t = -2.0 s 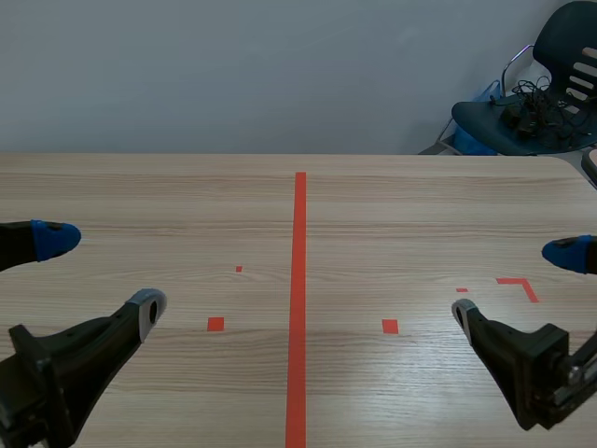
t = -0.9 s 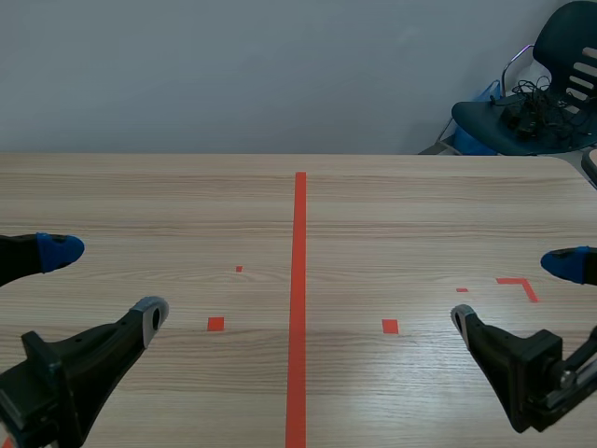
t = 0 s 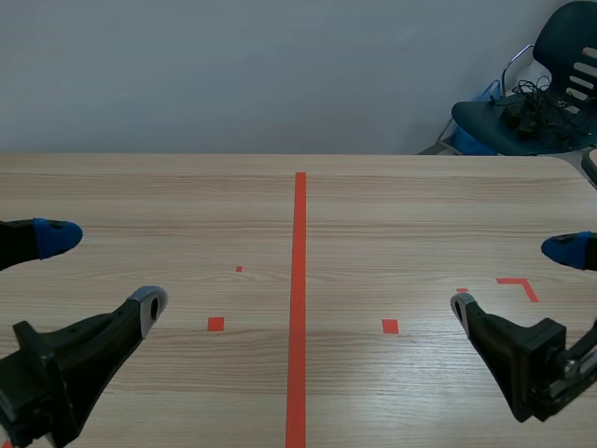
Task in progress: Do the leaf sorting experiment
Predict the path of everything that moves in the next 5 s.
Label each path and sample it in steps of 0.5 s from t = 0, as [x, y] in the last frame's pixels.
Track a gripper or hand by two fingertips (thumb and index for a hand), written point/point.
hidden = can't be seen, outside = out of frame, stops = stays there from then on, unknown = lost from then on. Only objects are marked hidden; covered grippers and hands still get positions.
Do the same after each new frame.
large white plaque with branching leaf: hidden hidden hidden hidden hidden [284, 341] [281, 337] [256, 295] [188, 240] [92, 242] [51, 255]
robot's left gripper: [91, 245]/[164, 299] [96, 236]/[169, 291] [100, 238]/[171, 295] [100, 238]/[171, 295] [107, 243]/[176, 304] [165, 315]/[223, 379] [255, 317]/[311, 376] [277, 337]/[277, 338] [146, 169]/[147, 170] [74, 244]/[75, 244] [66, 266]/[67, 266]
robot's right gripper: [458, 295]/[541, 248] [458, 290]/[541, 242] [458, 290]/[541, 242] [458, 290]/[541, 242] [458, 290]/[541, 242] [457, 288]/[541, 241] [457, 281]/[541, 234] stops

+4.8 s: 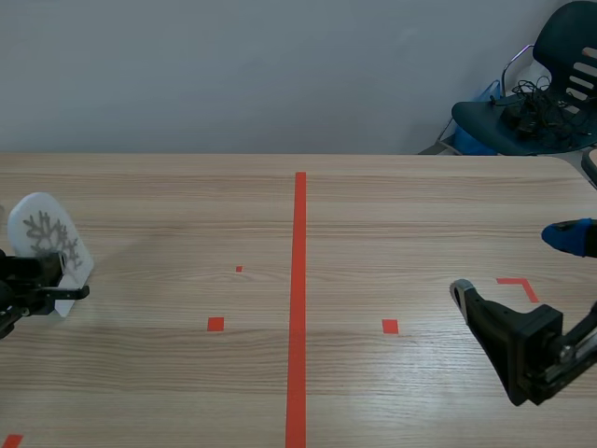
small white plaque with maple leaf: hidden hidden hidden [247, 360] [293, 334] [295, 334] [295, 334] [295, 334] [293, 333] [415, 274] [514, 239]
human hand: outside outside outside [219, 363]/[286, 331] [265, 343]/[327, 313] outside outside outside outside outside outside
robot's left gripper: [63, 259]/[64, 259] [30, 245]/[88, 244] outside/[65, 147] [125, 215]/[182, 261] [135, 218]/[193, 269] [133, 207]/[192, 257] stops
robot's right gripper: [457, 281]/[541, 234] [457, 281]/[541, 234] [460, 274]/[544, 228] [490, 241]/[581, 196] [490, 240]/[581, 196] [436, 270]/[509, 215] [325, 343]/[370, 274] [269, 351]/[303, 303] [288, 331]/[292, 325] [379, 207]/[385, 202] [529, 254]/[535, 254]

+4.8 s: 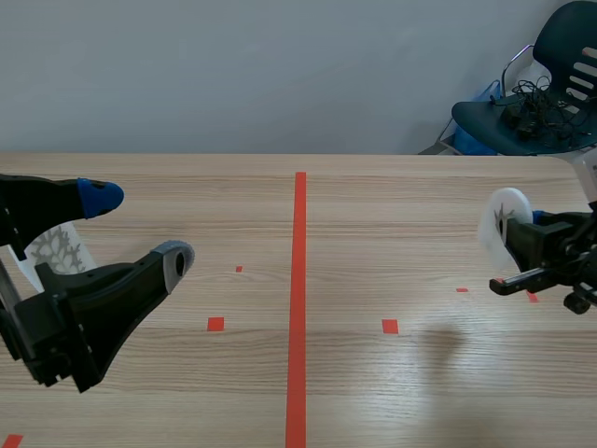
small white plaque with maple leaf: [506, 230] [525, 253] [544, 276] [555, 289] stops
narrow white plaque with fern leaf: hidden hidden hidden [207, 389] [300, 315] [300, 312] [300, 312] [300, 312] [300, 312] [303, 316] [212, 297]
human hand: outside outside outside [162, 384]/[243, 372] [257, 325]/[318, 313] [236, 357]/[298, 344] outside outside outside outside outside
robot's left gripper: [131, 204]/[190, 255] [131, 204]/[190, 255] [131, 204]/[190, 254] [131, 205]/[190, 256] [131, 205]/[190, 256] [132, 215]/[191, 272] [172, 286]/[224, 354] [231, 301]/[280, 354] [283, 301]/[334, 348] [307, 312]/[312, 316] [262, 251]/[265, 252]
robot's right gripper: [503, 217]/[510, 216] [550, 263]/[557, 263] [537, 255]/[594, 254] [555, 179]/outside [442, 236]/[524, 199] [444, 231]/[526, 196] stops

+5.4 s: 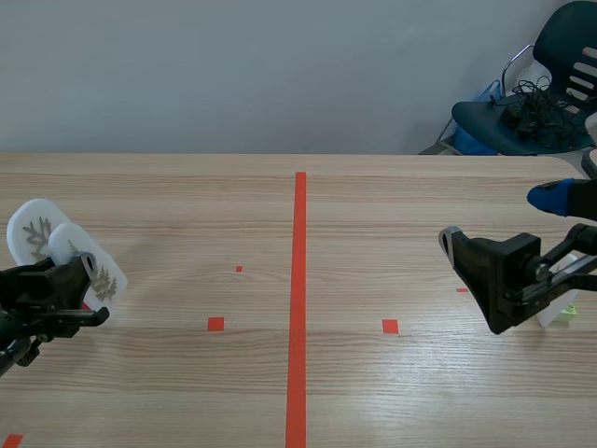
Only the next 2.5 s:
narrow white plaque with fern leaf: [89, 270] [91, 278] [94, 287] stops
robot's left gripper: [92, 259]/[95, 259] [94, 267]/[96, 267] [81, 275]/[110, 272] [45, 246]/[79, 248] [59, 210]/[122, 270] unknown
robot's right gripper: [444, 227]/[527, 192] [444, 226]/[527, 190] [444, 226]/[527, 190] [444, 226]/[527, 190] [466, 215]/[551, 181] unknown

